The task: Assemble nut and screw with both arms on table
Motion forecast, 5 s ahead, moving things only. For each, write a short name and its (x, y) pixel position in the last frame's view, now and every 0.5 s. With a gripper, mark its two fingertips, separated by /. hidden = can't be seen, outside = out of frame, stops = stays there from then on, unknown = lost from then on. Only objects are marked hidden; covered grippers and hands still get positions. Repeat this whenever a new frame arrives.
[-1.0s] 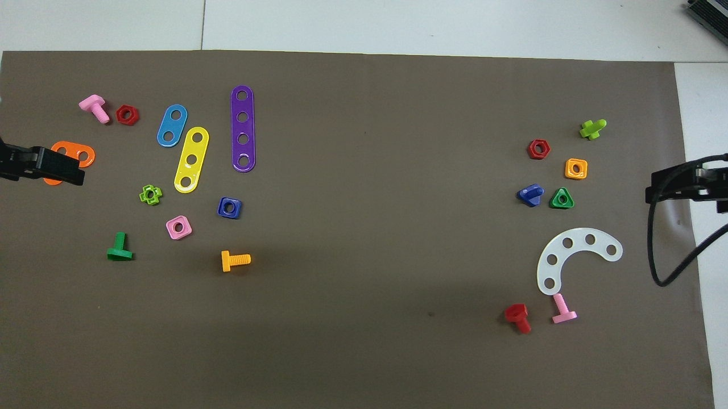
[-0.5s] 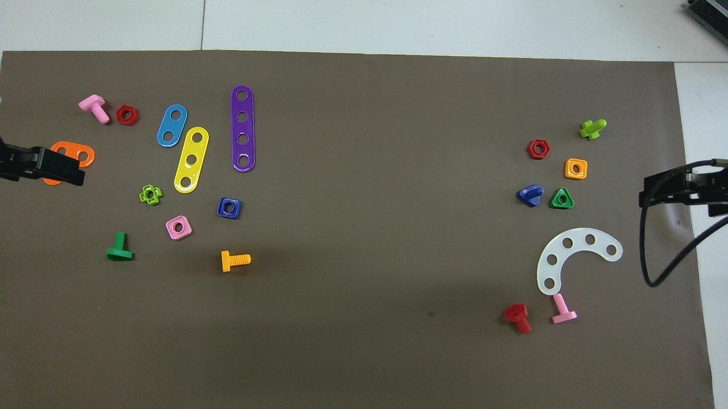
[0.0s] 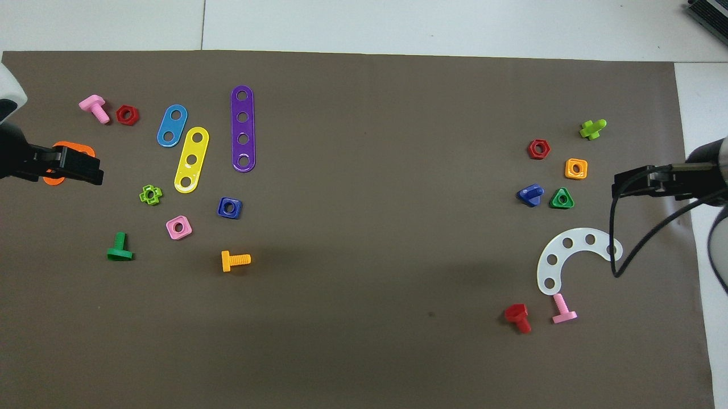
blue screw with triangular head: (530, 195) (530, 195) (530, 195) (530, 195) (530, 195) (529, 193) (500, 183) (452, 173) hidden hidden hidden
blue square nut: (230, 208) (230, 208) (230, 208) (230, 208) (230, 208) (230, 208) (230, 208) (230, 208) (230, 198) (247, 176) (286, 158)
robot's left gripper: (93, 176)/(32, 173) (107, 175)/(45, 173) (106, 179)/(45, 177) (153, 179)/(99, 179) (213, 183)/(169, 184) (242, 195)/(204, 191) (242, 204)/(208, 199) (238, 207)/(214, 203) (236, 200)/(217, 197) (248, 170)/(228, 170) (297, 151)/(276, 154)
robot's right gripper: (680, 193)/(620, 191) (600, 174)/(552, 179) (557, 176)/(521, 185) (548, 183)/(529, 188) (546, 188)/(527, 193) (537, 190)/(530, 192) (518, 173)/(510, 174) (417, 170)/(408, 170) (375, 186)/(366, 186) (374, 190)/(366, 190) (389, 183)/(361, 183)

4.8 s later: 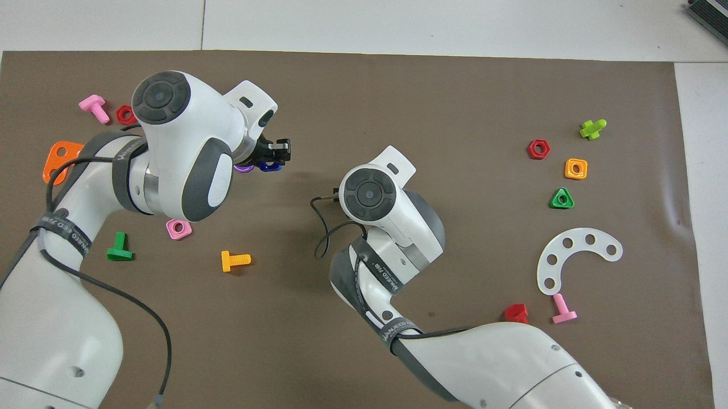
blue square nut: (270, 161) (316, 153) (355, 174) (365, 188) (366, 195) stops
robot's left gripper: (281, 156)/(261, 159) (325, 148)/(305, 152) (365, 170)/(345, 173) (372, 185)/(353, 187) (376, 191)/(357, 194) (379, 191)/(353, 195) (348, 157)/(309, 168) (211, 114)/(165, 128) (124, 164)/(74, 169) (83, 177)/(23, 182) (71, 176)/(7, 180)
robot's right gripper: (378, 192)/(361, 192) (458, 155)/(412, 153) (569, 152)/(516, 148) (679, 192)/(619, 188) outside/(674, 190) outside/(667, 197) (724, 208)/(658, 203) (715, 206)/(649, 202) (713, 207)/(647, 201) (714, 200)/(648, 194) (713, 200)/(647, 194)

